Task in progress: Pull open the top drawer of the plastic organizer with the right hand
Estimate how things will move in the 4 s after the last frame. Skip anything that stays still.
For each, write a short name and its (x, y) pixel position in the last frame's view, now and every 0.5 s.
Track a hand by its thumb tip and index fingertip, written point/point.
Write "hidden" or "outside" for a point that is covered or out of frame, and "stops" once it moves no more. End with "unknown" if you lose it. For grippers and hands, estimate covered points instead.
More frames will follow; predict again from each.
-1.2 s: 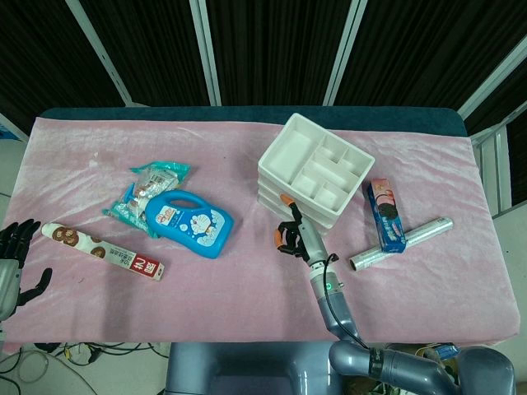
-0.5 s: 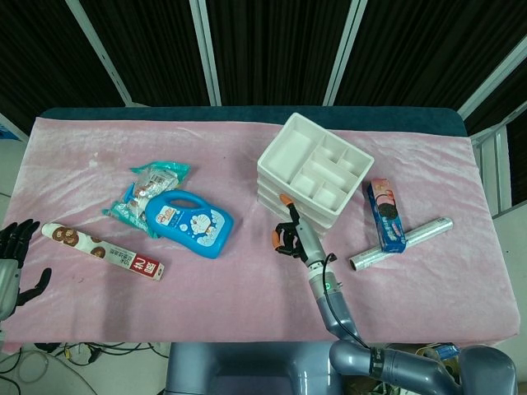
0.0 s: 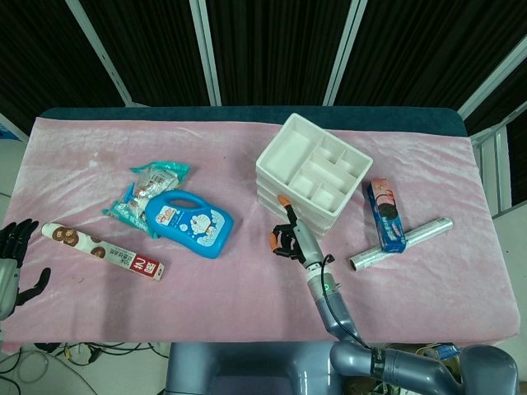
clear plastic drawer: (311, 179) (307, 184) (301, 191) (294, 201) (288, 211) stops
right robot hand: (273, 234)/(280, 197) (270, 239)/(276, 202) (266, 247)/(269, 209) (259, 258)/(262, 219) (258, 270)/(258, 231) (266, 283)/(265, 245) (290, 292)/(287, 256) (383, 282)/(389, 241) (434, 278)/(437, 228)

